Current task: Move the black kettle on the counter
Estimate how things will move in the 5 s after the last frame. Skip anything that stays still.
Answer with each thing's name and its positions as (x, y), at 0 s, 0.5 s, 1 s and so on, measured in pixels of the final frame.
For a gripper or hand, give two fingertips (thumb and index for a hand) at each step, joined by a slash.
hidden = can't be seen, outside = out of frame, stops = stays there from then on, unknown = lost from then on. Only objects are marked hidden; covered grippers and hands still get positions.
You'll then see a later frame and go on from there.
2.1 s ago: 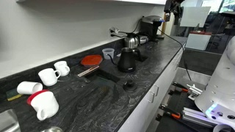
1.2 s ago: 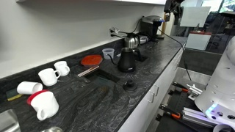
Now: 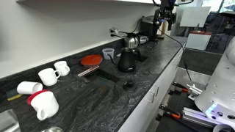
human hand on the left: outside outside outside outside outside outside (178, 30)/(177, 31) (179, 33)/(178, 34) (184, 36)/(183, 37) (184, 37)/(183, 38) (185, 38)/(183, 39)
human hand on the right: outside outside outside outside (206, 36)/(206, 37) (195, 35)/(195, 37) (187, 34)/(188, 36) (185, 33)/(184, 35) (207, 35)/(208, 37) (206, 37)/(207, 39) (206, 38)/(206, 40)
gripper: (169, 30)/(158, 29) (168, 31)/(158, 29) (168, 31)/(157, 30) (168, 31)/(157, 30) (167, 32)/(156, 31) (163, 35)/(151, 33) (163, 35)/(151, 33) (159, 39)/(146, 37) (152, 44)/(140, 41) stops

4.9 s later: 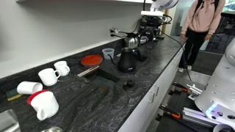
human hand on the left: (184, 37)/(183, 39) (194, 40)/(193, 42) (206, 42)/(205, 44) (209, 42)/(207, 45) (206, 40)/(204, 43) (203, 39)/(201, 42) (199, 39)/(198, 41) (196, 38)/(194, 40) (192, 38)/(191, 40) stops
human hand on the right: (206, 38)/(206, 40) outside outside outside outside (221, 42)/(220, 44) (217, 41)/(216, 43) (212, 40)/(212, 42) (208, 39)/(208, 40) stops
gripper: (152, 43)/(140, 41) (151, 44)/(140, 42) (148, 47)/(138, 44) (147, 48)/(137, 46) (147, 48)/(137, 46) (147, 48)/(137, 46) (147, 48)/(137, 46) (147, 48)/(137, 46) (147, 48)/(137, 46) (147, 48)/(137, 46) (144, 49)/(136, 46)

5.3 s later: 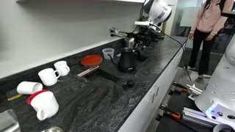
black gooseneck kettle: (127, 60) (127, 60) (127, 60) (126, 60) (125, 60) (125, 60) (128, 61) (131, 61) (135, 61) (139, 64) (137, 69)
human hand on the right: (207, 39)/(206, 40) (209, 39)/(209, 41) (210, 39)/(210, 41) (209, 39)/(209, 41) (208, 38)/(207, 40) (208, 40)/(207, 42) (194, 39)/(194, 41) outside outside outside outside
gripper: (142, 51)/(134, 48) (139, 54)/(132, 51) (138, 55)/(131, 52) (135, 56)/(131, 54) (134, 56)/(132, 55) (134, 56)/(132, 55) (134, 55)/(133, 55) (138, 54)/(135, 53) (141, 53)/(138, 53) (143, 55)/(139, 55) (141, 60)/(137, 60)

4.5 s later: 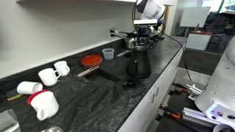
black gooseneck kettle: (139, 63) (137, 69) (134, 72) (126, 74) (118, 75) (117, 76) (110, 82) (102, 87) (95, 92) (94, 94) (94, 94)
gripper: (143, 55)/(140, 55) (141, 59)/(137, 59) (137, 61)/(133, 61) (126, 65)/(122, 64) (121, 64)/(117, 63) (121, 64)/(117, 64) (116, 68)/(112, 68) (108, 72)/(104, 72) (102, 80)/(98, 79) (101, 78)/(95, 77) (106, 71)/(90, 69)

